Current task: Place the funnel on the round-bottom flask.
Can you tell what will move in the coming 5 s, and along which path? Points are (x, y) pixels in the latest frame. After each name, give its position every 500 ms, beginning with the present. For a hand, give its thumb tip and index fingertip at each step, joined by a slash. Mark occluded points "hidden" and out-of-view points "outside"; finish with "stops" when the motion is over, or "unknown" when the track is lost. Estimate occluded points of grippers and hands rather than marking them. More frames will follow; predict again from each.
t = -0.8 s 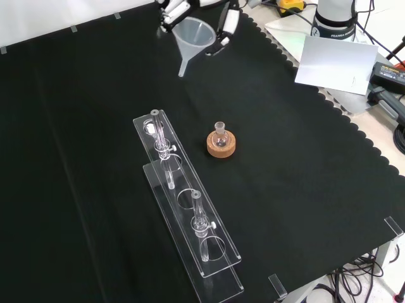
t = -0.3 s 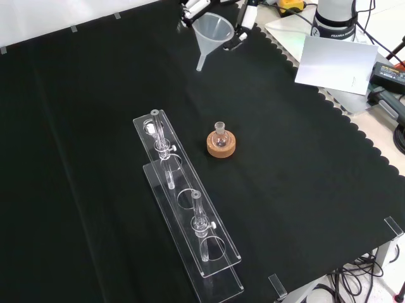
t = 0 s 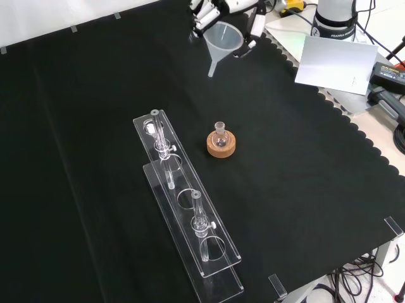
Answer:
translucent plastic funnel: (222, 44) (225, 61) (227, 78) (229, 95) (229, 100) (228, 103) (227, 106) (226, 109) (224, 111) stops
white five-fingered robot hand: (235, 56)/(199, 37) (239, 72)/(202, 56) (241, 88)/(204, 76) (244, 104)/(207, 96) (243, 110)/(207, 103) (241, 113)/(206, 106) (240, 116)/(205, 108) (239, 120)/(204, 112) (237, 121)/(202, 114) stops

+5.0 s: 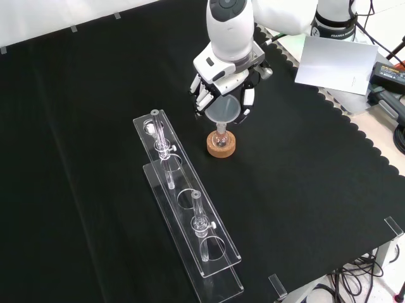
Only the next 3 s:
white five-fingered robot hand: (235, 122)/(201, 116) (236, 125)/(202, 118) (236, 124)/(201, 118) (236, 124)/(199, 119) (244, 125)/(194, 120) (252, 119)/(196, 114) (243, 85)/(189, 76)

